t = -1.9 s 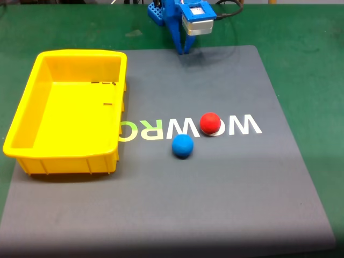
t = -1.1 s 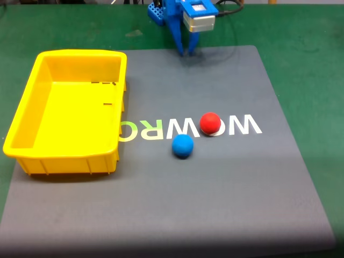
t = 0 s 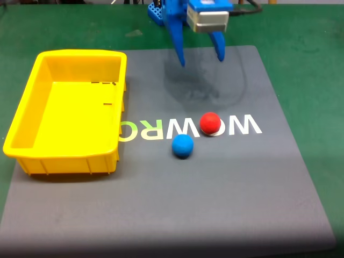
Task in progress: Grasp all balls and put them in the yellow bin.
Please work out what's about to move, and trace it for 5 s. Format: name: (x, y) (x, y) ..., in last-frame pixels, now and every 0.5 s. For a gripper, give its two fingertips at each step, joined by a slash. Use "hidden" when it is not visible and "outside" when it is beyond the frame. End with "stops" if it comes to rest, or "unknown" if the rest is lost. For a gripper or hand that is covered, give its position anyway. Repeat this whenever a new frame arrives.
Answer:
red ball: (210, 123) (210, 123) (210, 123) (211, 122) (211, 120) (212, 119) (191, 102) (121, 76) (65, 56) (95, 120) (98, 147)
blue gripper: (183, 66)/(221, 61) (184, 100)/(221, 94) (188, 116)/(224, 110) (193, 126)/(225, 119) (197, 126)/(224, 119) (201, 125)/(223, 120) (180, 110)/(201, 107) (111, 84)/(131, 87) (55, 63)/(75, 71) (53, 63)/(101, 74) (102, 83)/(159, 88)

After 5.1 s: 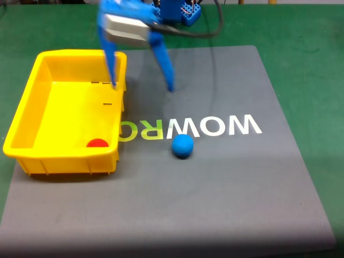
blue ball: (183, 146) (183, 146) (183, 146) (183, 146) (183, 146) (159, 125) (130, 99) (100, 73) (59, 58) (56, 86) (52, 119)
blue gripper: (114, 88)/(171, 91) (136, 117)/(186, 115) (157, 146)/(201, 139) (163, 156)/(203, 148) (170, 159)/(203, 153) (148, 138)/(176, 135) (117, 111)/(143, 112) (87, 84)/(109, 89) (46, 66)/(65, 74) (40, 63)/(82, 74) (77, 45)/(140, 53)

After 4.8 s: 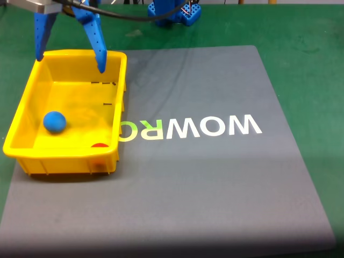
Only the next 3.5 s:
blue ball: (55, 122) (48, 116) stops
blue gripper: (39, 61)/(102, 73) (134, 22)/(198, 24) (153, 37)/(184, 37) (168, 50)/(174, 50) (168, 55)/(173, 54) stops

